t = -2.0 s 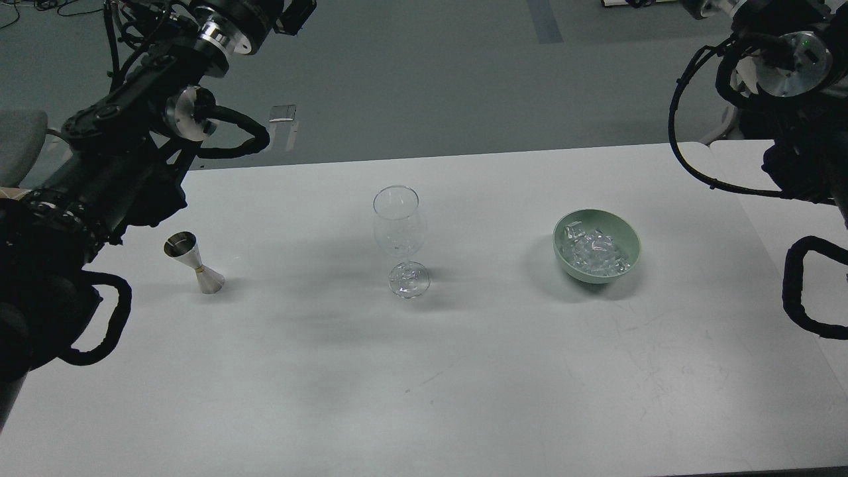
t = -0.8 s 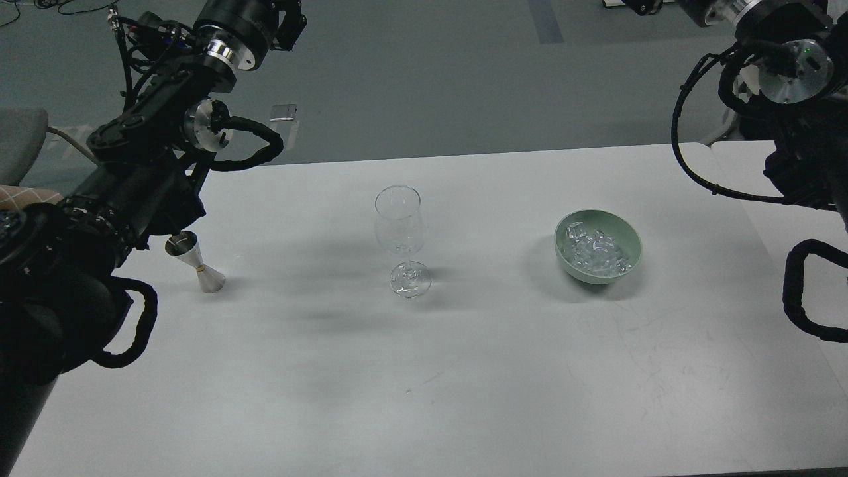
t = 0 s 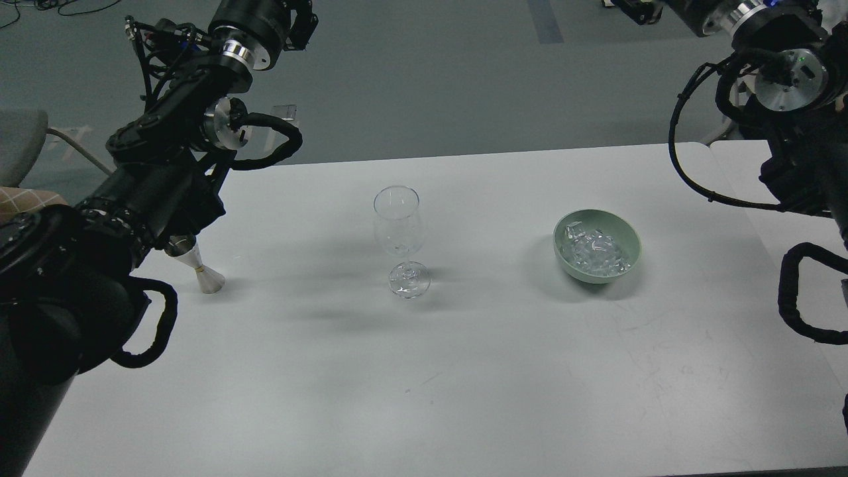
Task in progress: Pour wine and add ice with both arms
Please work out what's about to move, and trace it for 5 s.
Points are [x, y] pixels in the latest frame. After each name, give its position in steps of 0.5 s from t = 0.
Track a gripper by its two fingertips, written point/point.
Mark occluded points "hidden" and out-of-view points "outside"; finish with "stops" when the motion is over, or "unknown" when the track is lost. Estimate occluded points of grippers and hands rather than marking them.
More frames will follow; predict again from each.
robot's left gripper: outside outside outside outside/[229, 48] [122, 100]/[196, 145] [151, 219]/[220, 249] [183, 261]/[240, 276] [178, 284]/[220, 291] [161, 276]/[203, 281] [163, 271]/[206, 275] [166, 256]/[208, 260]
robot's right gripper: outside outside outside outside outside outside outside/[657, 6] outside/[663, 9] outside/[665, 12] outside/[677, 13] outside/[677, 14]

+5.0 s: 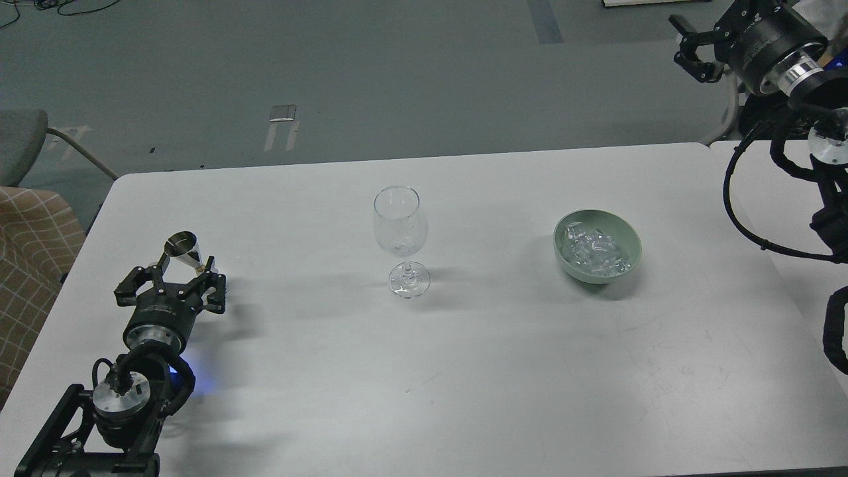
steel jigger: [195, 262] [195, 262] [194, 261] [193, 258] [181, 239] [155, 197] [158, 168] [213, 138] [274, 137] [301, 148] [329, 158]
robot's left gripper: [166, 256]/[208, 260] [179, 254]/[213, 257] [179, 246]/[209, 249] [186, 242]/[203, 243] [175, 229]/[190, 229] [150, 182]/[163, 182] [164, 155]/[164, 155] [224, 122]/[224, 122] [301, 124]/[301, 124] [338, 123]/[338, 123] [357, 149]/[357, 149]
robot's right gripper: outside/[677, 14] outside/[681, 18] outside/[682, 19] outside/[686, 22] outside/[694, 20] outside/[700, 16] outside/[700, 16] outside/[702, 20] stops

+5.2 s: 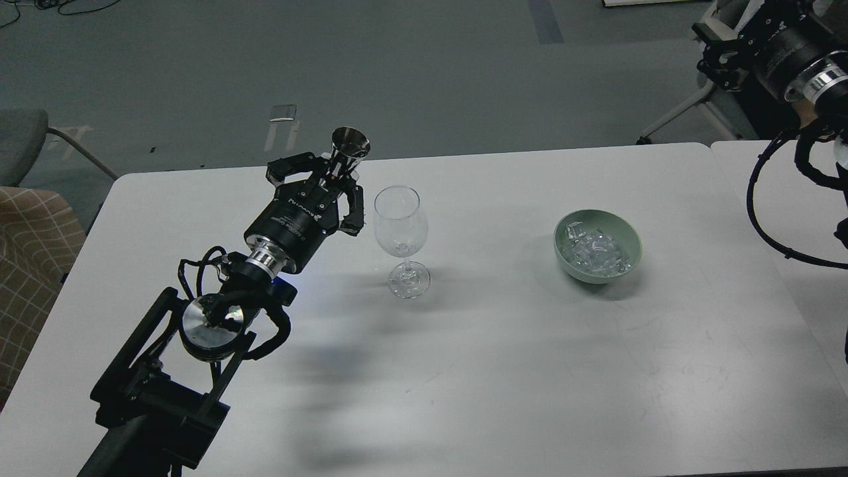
steel jigger: [341, 163] [340, 163] [341, 166] [341, 171] [339, 176] [341, 180] [350, 182] [352, 183] [352, 180] [352, 176] [354, 172]
robot's left gripper: [351, 153]/[351, 153] [349, 152]/[349, 152] [345, 150]/[345, 150] [352, 156]/[352, 156] [349, 160]/[349, 160] [350, 166]/[350, 166] [357, 168]/[357, 168] [357, 170]/[357, 170] [355, 168]/[355, 168] [355, 161]/[355, 161] [357, 155]/[357, 155]
robot's right gripper: outside/[701, 23] outside/[699, 22] outside/[702, 20] outside/[702, 20] outside/[703, 11] stops

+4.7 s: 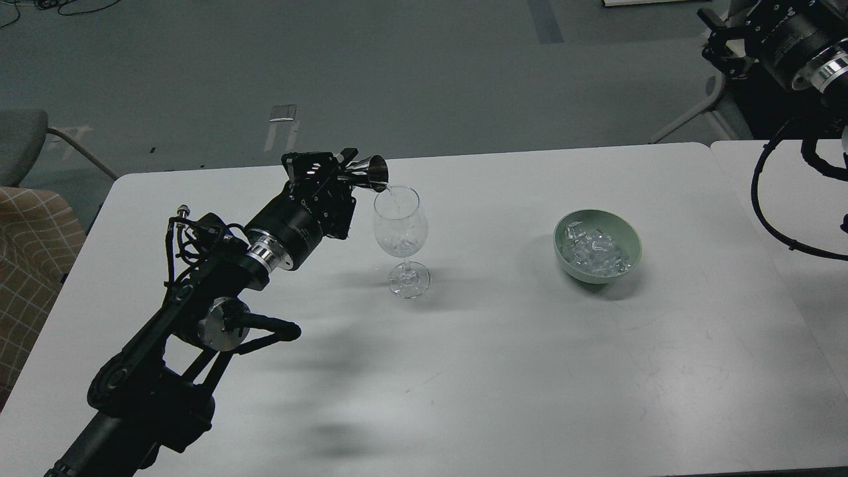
steel jigger: [352, 174] [355, 171] [352, 168] [359, 158] [358, 158] [325, 139] [273, 139] [253, 179] [250, 204] stops
robot's left gripper: [356, 157]/[356, 157] [357, 154]/[357, 154] [353, 147]/[353, 147] [359, 134]/[359, 134] [358, 129]/[358, 129] [339, 128]/[339, 128] [266, 121]/[266, 121] [254, 185]/[254, 185] [253, 198]/[254, 199] [245, 197]/[257, 203] [244, 194]/[260, 203]
robot's right gripper: outside/[707, 7] outside/[708, 6] outside/[712, 6] outside/[717, 3] outside outside outside outside/[720, 9] stops

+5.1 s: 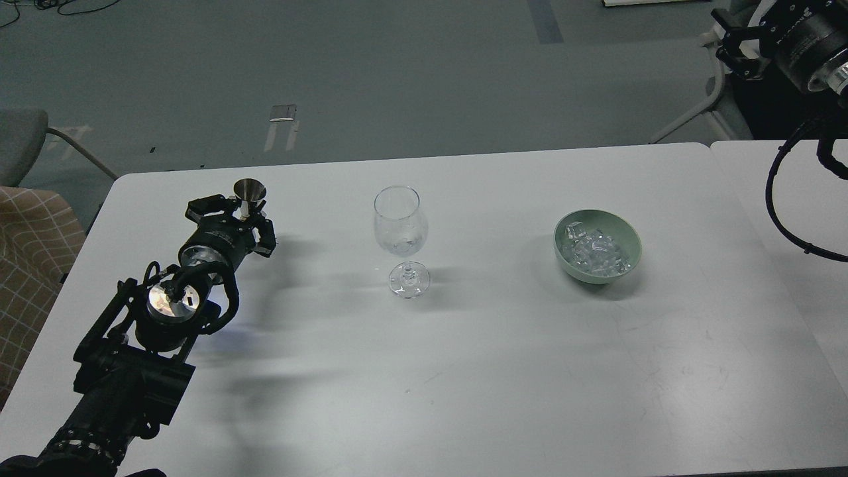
robot's left gripper: [243, 194]/[261, 203] [245, 198]/[267, 209] [238, 196]/[273, 214] [225, 175]/[274, 200] [218, 131]/[271, 160] [197, 44]/[259, 84] outside/[232, 33] outside/[233, 26] outside/[257, 26] outside/[251, 32] outside/[249, 45]
robot's right gripper: outside/[721, 7] outside/[723, 7] outside/[723, 7] outside/[726, 6] outside/[729, 4] outside outside outside outside [596, 81]/[644, 81] [615, 190]/[650, 184]

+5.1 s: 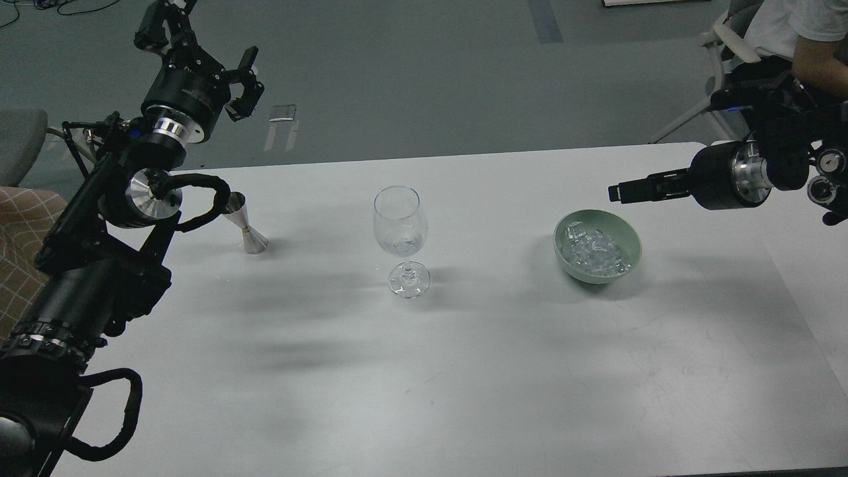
clear ice cube: [587, 246] [587, 246] [587, 246] [587, 246] [587, 245] [603, 221] [585, 174] [515, 132] [429, 149] [382, 170] [362, 179]
robot's left gripper: outside/[249, 46] [191, 6]/[247, 56] [190, 11]/[245, 61] [186, 14]/[241, 64] [183, 14]/[238, 63] [179, 13]/[235, 62] [179, 13]/[234, 62] [167, 11]/[224, 61] [150, 7]/[208, 57] [149, 7]/[208, 57] [130, 6]/[191, 55]
robot's right gripper: [615, 202]/[647, 196] [589, 240]/[618, 231] [589, 245]/[617, 236] [585, 256]/[600, 251] [590, 252]/[594, 251] [603, 240]/[603, 240] [612, 172]/[612, 172] [513, 138]/[513, 138] [412, 171]/[412, 171] [378, 183]/[378, 183] [366, 188]/[366, 188]

